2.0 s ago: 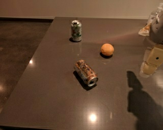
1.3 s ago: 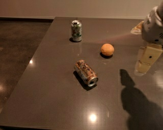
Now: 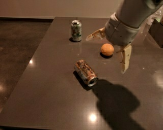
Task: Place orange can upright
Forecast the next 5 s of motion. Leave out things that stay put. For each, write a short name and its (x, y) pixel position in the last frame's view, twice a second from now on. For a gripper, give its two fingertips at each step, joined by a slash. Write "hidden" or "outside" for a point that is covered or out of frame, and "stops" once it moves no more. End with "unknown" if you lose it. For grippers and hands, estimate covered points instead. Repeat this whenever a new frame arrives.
orange soda can: (86, 73) (86, 73) (86, 73) (86, 73) (86, 73) (86, 73) (86, 73) (86, 73) (86, 73) (85, 73) (82, 71)
robot gripper: (86, 40)/(123, 73) (77, 49)/(120, 75) (70, 58)/(116, 75) (66, 63)/(113, 74) (66, 64)/(112, 70) (65, 67)/(110, 68) (62, 72)/(107, 67) (63, 78)/(104, 66) (65, 83)/(103, 67) (71, 84)/(96, 72) (70, 82)/(93, 72)

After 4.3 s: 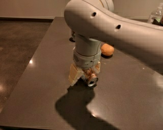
orange soda can: (86, 73) (83, 72) (80, 71) (78, 68) (79, 61) (79, 57) (78, 57) (78, 57) (79, 56) (83, 59) (83, 59)
robot gripper: (72, 85)/(98, 72) (71, 83)/(94, 72) (69, 81)/(90, 73) (69, 76)/(88, 71) (68, 68)/(89, 66) (67, 62)/(89, 64) (66, 60)/(87, 65) (66, 56)/(84, 66) (68, 50)/(85, 67) (73, 50)/(87, 69) (74, 48)/(86, 69)

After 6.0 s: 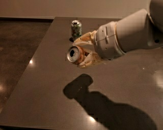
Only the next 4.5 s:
orange soda can: (81, 56) (83, 59) (84, 60) (84, 60) (84, 61) (84, 63) (84, 64) (84, 67) (84, 69) (84, 71)
robot gripper: (73, 44)/(79, 67) (78, 46)/(79, 67) (80, 47)/(79, 68) (81, 47)/(78, 67) (80, 47)/(78, 67) (83, 48)/(79, 67) (85, 50)/(79, 67) (85, 52)/(79, 69) (86, 55)/(79, 72) (86, 57)/(79, 73)

